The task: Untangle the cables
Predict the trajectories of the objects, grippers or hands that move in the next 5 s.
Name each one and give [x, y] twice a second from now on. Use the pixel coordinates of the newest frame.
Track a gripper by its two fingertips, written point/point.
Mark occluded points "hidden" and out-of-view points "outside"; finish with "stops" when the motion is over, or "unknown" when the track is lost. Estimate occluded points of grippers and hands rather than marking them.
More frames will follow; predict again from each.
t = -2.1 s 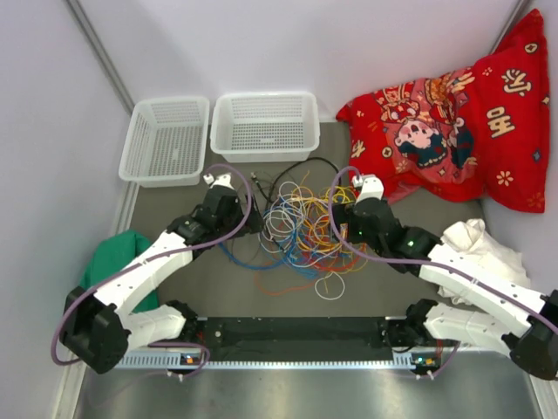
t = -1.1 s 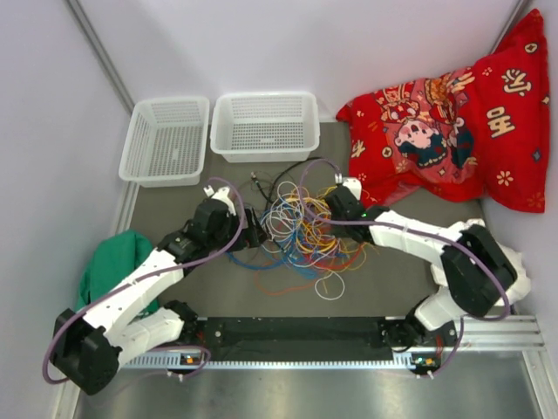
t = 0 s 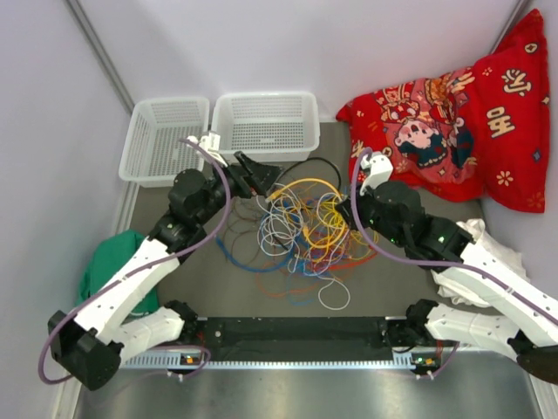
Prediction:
thick yellow ethernet cable: [316, 209] [316, 214] [313, 206] [313, 186] [307, 123] [250, 121] [269, 130] stops
thin yellow wire: [319, 213] [319, 216] [319, 217] [319, 217] [319, 211] [319, 211] [319, 211] [319, 211] [319, 211] [319, 203] [318, 186]
red ethernet cable: [342, 250] [342, 257] [343, 261] [344, 269] [345, 284] stops
thin white wire: [323, 257] [323, 258] [322, 262] [321, 267] [319, 275] stops
thin orange wire: [301, 267] [301, 269] [302, 270] [304, 271] [310, 275] stops
robot's left gripper: [264, 169]/[284, 167] [293, 174]/[313, 177] [286, 187]/[306, 197] [290, 178]/[290, 178] [271, 116]/[271, 116] [240, 120]/[240, 120] [236, 129]/[255, 112] [276, 167]/[304, 159] [235, 230]/[261, 222] [230, 234]/[256, 226] [251, 195]/[276, 194]
robot's right gripper: [339, 205]/[339, 205] [334, 206]/[334, 206] [333, 204]/[333, 204] [318, 215]/[347, 202] [349, 204]/[382, 198] [347, 215]/[380, 211] [340, 216]/[373, 210] [340, 211]/[371, 212] [324, 212]/[339, 212] [323, 189]/[323, 189] [334, 123]/[334, 123]

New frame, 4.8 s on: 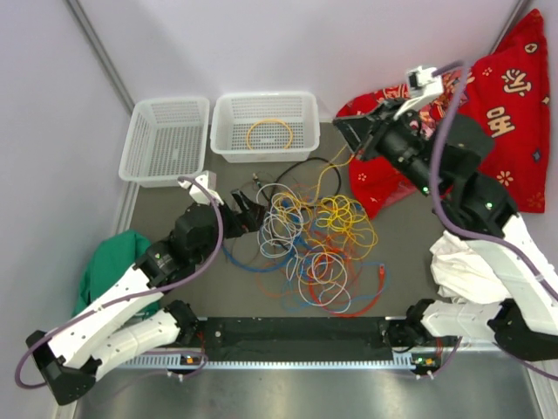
thin yellow wire: [319, 185] [315, 187] [315, 189] [291, 164] [279, 120] [270, 131] [269, 135] stops
thin yellow wire: [349, 234] [349, 234] [349, 234] [349, 234] [349, 234] [349, 234] [349, 234] [347, 234] [329, 213] [320, 205] [321, 211]
thin yellow wire: [333, 223] [333, 223] [333, 223] [333, 223] [333, 223] [333, 223] [333, 223] [333, 223] [330, 218] stops
robot's left gripper: [239, 212]/[266, 207] [273, 177]/[296, 183] [245, 181]/[273, 175] [211, 234]/[236, 218] [216, 247]/[240, 232] [218, 250]/[244, 236] [229, 252]/[252, 238] [233, 256]/[255, 242] [230, 250]/[253, 237] [224, 195]/[247, 189] [254, 180]/[275, 181]
robot's right gripper: [333, 120]/[333, 120] [325, 141]/[325, 141] [335, 162]/[335, 162] [299, 100]/[299, 100] [291, 71]/[291, 71] [279, 103]/[302, 109] [330, 197]/[354, 201] [333, 228]/[349, 229] [324, 209]/[324, 209] [323, 189]/[323, 189] [325, 206]/[325, 206]

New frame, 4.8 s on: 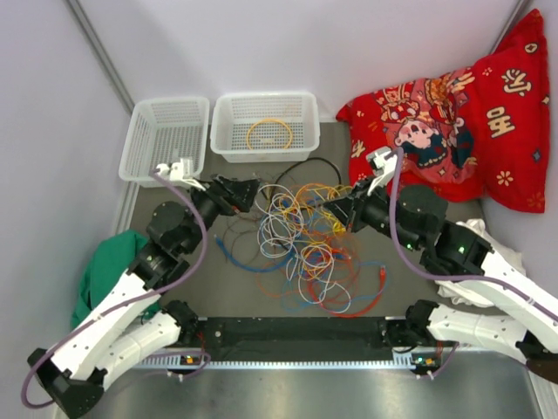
thin yellow wire: [321, 209] [322, 215] [322, 220] [321, 217] [317, 208] [295, 159] [280, 122] [277, 109] [277, 109] [268, 115] [325, 114]
thin yellow wire: [328, 214] [328, 216] [328, 217] [328, 222] [330, 227] stops
thin orange wire: [310, 275] [310, 275] [310, 275] [310, 275] [310, 275] [310, 285] [310, 290] stops
robot's left gripper: [238, 179]/[260, 177] [280, 188]/[297, 192] [309, 202]/[318, 210] [321, 209]/[321, 209] [293, 185]/[293, 185] [259, 125]/[259, 125] [227, 60]/[227, 60] [240, 64]/[240, 64] [244, 68]/[244, 68] [236, 112]/[237, 112] [232, 179]/[261, 171]
robot's right gripper: [325, 202]/[325, 202] [328, 215]/[328, 215] [329, 218]/[329, 218] [328, 219]/[333, 216] [341, 218]/[363, 210] [341, 224]/[364, 217] [344, 221]/[367, 215] [323, 219]/[346, 211] [288, 183]/[309, 176] [302, 153]/[302, 153] [351, 103]/[351, 103]

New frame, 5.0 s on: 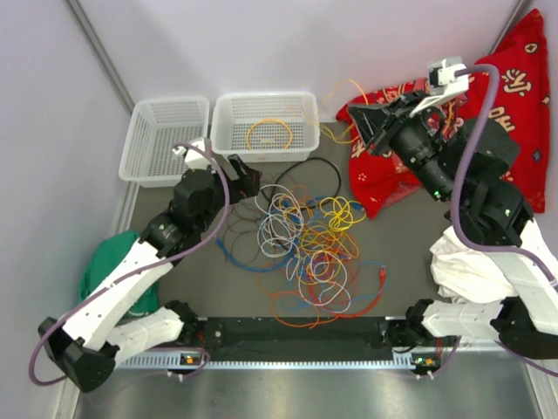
thin yellow wire: [330, 113] [295, 139] [288, 80] [274, 61] [273, 101] [272, 128] stops
thin yellow wire: [330, 227] [330, 227] [330, 227] [330, 227] [330, 227] [330, 227] [330, 227] [327, 217] [321, 194] [322, 207] [324, 215]
thin yellow wire: [335, 215] [335, 215] [335, 215] [335, 215] [335, 215] [335, 215] [335, 215] [333, 210] [328, 199] [328, 211] [329, 218]
coiled bright yellow wire: [340, 213] [340, 213] [340, 213] [340, 213] [340, 213] [340, 213] [340, 213] [337, 209] [334, 202] [332, 214] [332, 222]
robot's left gripper: [231, 179]/[259, 172] [231, 188]/[254, 181] [225, 228]/[246, 219] [224, 246]/[245, 236] [221, 250]/[242, 240] [229, 252]/[248, 244] [235, 255]/[253, 246] [233, 256]/[250, 247] [225, 229]/[246, 223] [254, 176]/[271, 181] [291, 180]/[301, 188]
robot's right gripper: [350, 105]/[350, 105] [321, 127]/[321, 127] [302, 55]/[302, 55] [292, 44]/[292, 44] [270, 87]/[296, 88] [301, 143]/[330, 144] [329, 234]/[354, 237] [332, 232]/[333, 232] [332, 161]/[332, 161] [323, 183]/[323, 183] [322, 196]/[322, 196]

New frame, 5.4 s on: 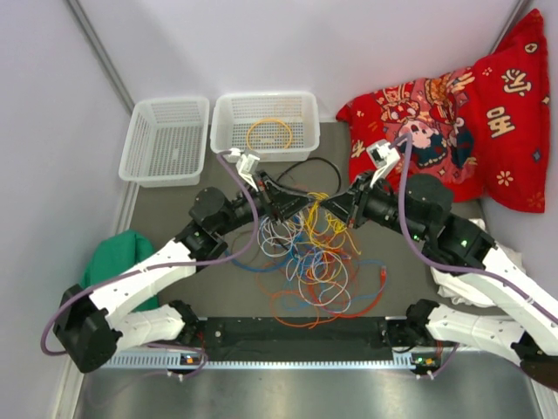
thin yellow wire: [326, 220] [319, 178] [300, 137] [276, 114] [273, 122] [274, 133] stops
thin yellow wire: [330, 223] [334, 220] [337, 218] [337, 218] [337, 218] [337, 218] [337, 218] [329, 186] [324, 170] [311, 166] [289, 137]
coiled bright yellow wire: [333, 227] [340, 223] [344, 221] stops
robot's left gripper: [311, 194]/[313, 196] [299, 150]/[299, 150] [284, 98]/[284, 98] [248, 103]/[248, 103] [239, 102]/[258, 86] [269, 149]/[295, 139] [249, 220]/[275, 214] [238, 220]/[263, 212] [249, 196]/[270, 195] [243, 206]/[266, 199] [229, 244]/[253, 234]
robot's right gripper: [320, 201]/[320, 201] [337, 202]/[361, 193] [335, 211]/[360, 204] [343, 217]/[369, 212] [338, 217]/[365, 211] [342, 212]/[368, 214] [333, 223]/[338, 223] [310, 180]/[310, 180] [335, 156]/[335, 156] [313, 166]/[313, 166] [282, 90]/[285, 90]

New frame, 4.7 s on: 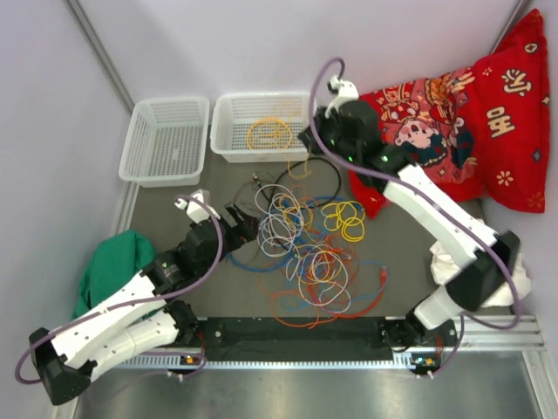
thin yellow wire: [302, 157] [281, 124] [272, 134] stops
red ethernet cable: [345, 284] [345, 284] [345, 284] [345, 284] [345, 284] [345, 284] [344, 269] [345, 261] [345, 261] [345, 262] [345, 268]
thin white wire: [320, 277] [320, 277] [320, 277] [320, 277] [320, 277] [319, 276] [319, 247] [323, 240] [322, 247] [321, 253] [317, 278]
thin orange wire: [310, 290] [310, 290] [310, 290] [310, 290] [310, 290] [308, 290] [301, 267] [298, 261] [298, 264] [298, 267] [297, 279]
robot's left gripper: [234, 229]/[258, 219] [232, 247]/[257, 237] [244, 250]/[268, 242] [253, 252]/[275, 243] [252, 254]/[272, 244] [252, 256]/[273, 247] [241, 241]/[261, 233] [256, 221]/[270, 220] [293, 215]/[304, 220] [306, 209]/[316, 216] [309, 209]/[309, 209]
robot's right gripper: [300, 136]/[300, 136] [273, 96]/[296, 99] [309, 150]/[334, 152] [337, 227]/[361, 230] [325, 233]/[349, 232] [334, 260]/[340, 260] [319, 204]/[320, 204] [335, 190]/[336, 189] [330, 202]/[330, 202] [328, 206]/[328, 205] [328, 210]/[342, 206]

